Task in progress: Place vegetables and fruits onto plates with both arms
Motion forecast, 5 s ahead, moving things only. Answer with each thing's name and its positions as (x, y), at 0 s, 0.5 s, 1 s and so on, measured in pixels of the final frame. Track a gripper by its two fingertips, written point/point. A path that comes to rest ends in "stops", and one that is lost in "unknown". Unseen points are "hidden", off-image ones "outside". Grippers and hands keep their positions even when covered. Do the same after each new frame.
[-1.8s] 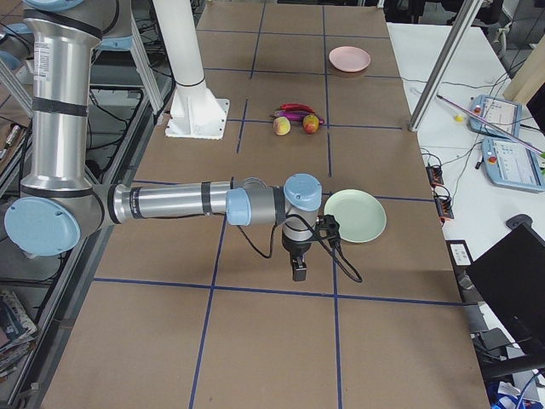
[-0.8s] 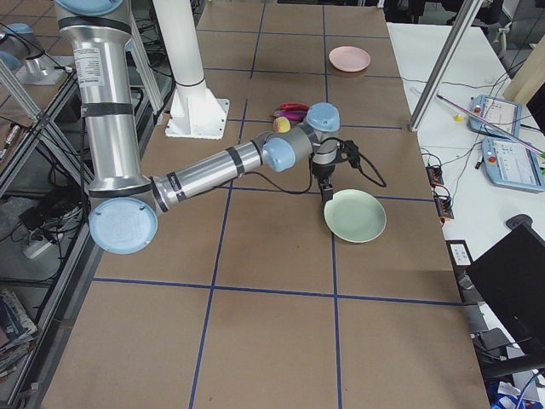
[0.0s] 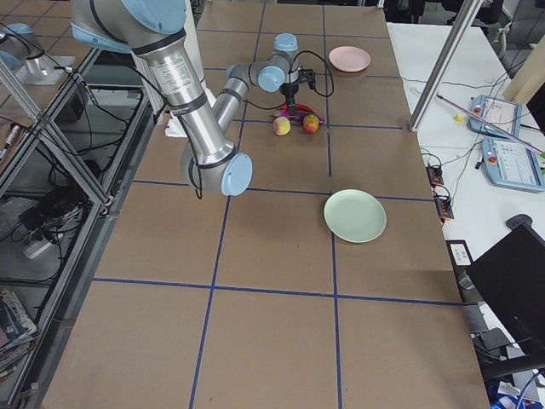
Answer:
yellow-pink peach: (282, 126) (282, 126) (282, 126) (282, 126) (292, 120) (314, 134) (345, 169) (351, 187) (351, 202) (351, 216) (351, 216)
robot's right gripper: (290, 106)/(293, 121) (284, 106)/(287, 119) (281, 116)/(284, 128) (280, 121)/(283, 132) (287, 113)/(290, 124) (314, 121)/(319, 133) (346, 168)/(356, 182) (349, 203)/(360, 218) (347, 205)/(359, 223) (348, 173)/(359, 190) (328, 119)/(332, 134)

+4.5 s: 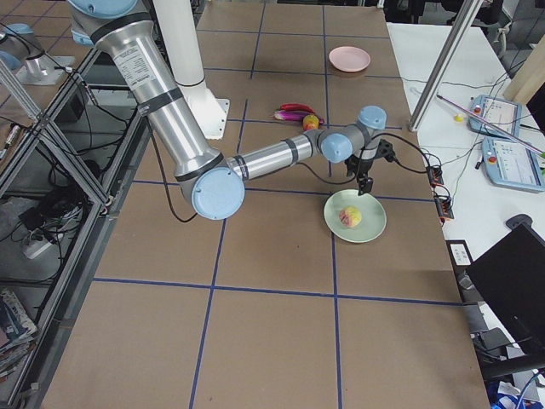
red-yellow pomegranate: (311, 124) (311, 124) (311, 124) (311, 124) (311, 124) (311, 124) (311, 124) (327, 125) (346, 131) (362, 162) (352, 193)
robot's right gripper: (349, 174)/(359, 191) (328, 120)/(333, 135) (308, 103)/(310, 116) (308, 107)/(310, 118) (307, 113)/(311, 124) (305, 117)/(310, 127) (307, 118)/(310, 127) (319, 110)/(321, 119) (346, 130)/(352, 140) (353, 174)/(363, 187) (345, 189)/(354, 202)

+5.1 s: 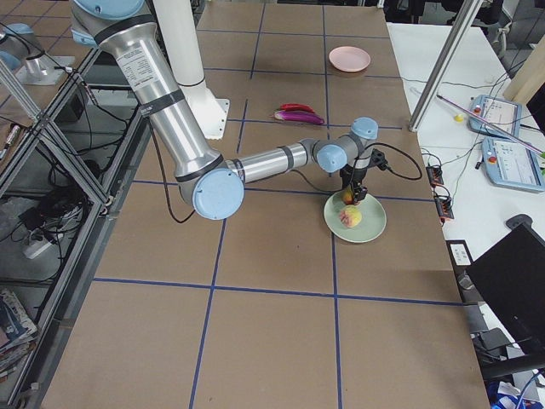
purple eggplant: (299, 117) (299, 117) (299, 117) (299, 117) (299, 117) (299, 117) (299, 117) (299, 117) (301, 115) (319, 94) (347, 58)
robot's left gripper: outside outside outside/(313, 1) (318, 14)/(314, 21) (313, 41)/(310, 47) (305, 70)/(304, 79) (297, 96)/(297, 107) (290, 109)/(290, 120) (291, 117)/(291, 122) (310, 100)/(311, 103) (338, 62)/(340, 65)
robot's right gripper: (344, 189)/(354, 202) (346, 181)/(357, 197) (356, 171)/(368, 188) (343, 195)/(357, 215) (306, 244)/(314, 272) (287, 262)/(292, 291) stops

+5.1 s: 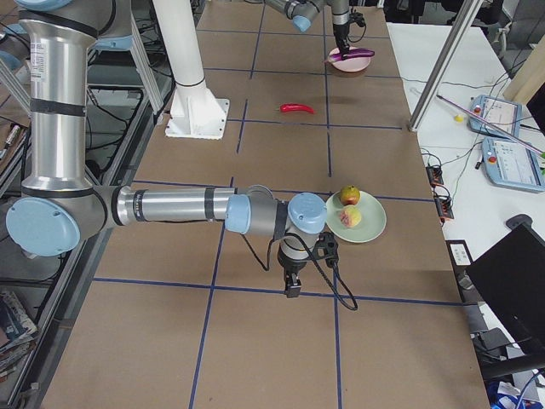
red chili pepper: (296, 108) (296, 108) (296, 108) (296, 108) (296, 108) (296, 108) (299, 106) (306, 100) (334, 72) (349, 59) (353, 58)
robot's left gripper: (340, 59)/(342, 62) (349, 50)/(350, 53) (341, 52)/(342, 58) (338, 46)/(340, 54) (313, 71)/(314, 81) (286, 95)/(287, 106) (283, 103)/(284, 111) (293, 99)/(294, 103) (324, 67)/(326, 70) (340, 49)/(341, 53) (341, 51)/(343, 58)

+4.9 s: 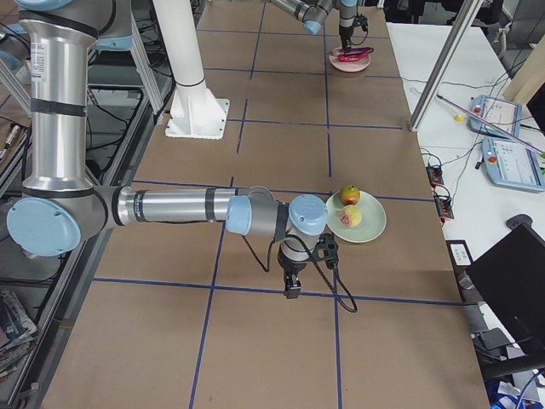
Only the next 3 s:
robot's left gripper: (341, 51)/(343, 57) (336, 41)/(336, 51) (327, 11)/(323, 20) outside outside stops

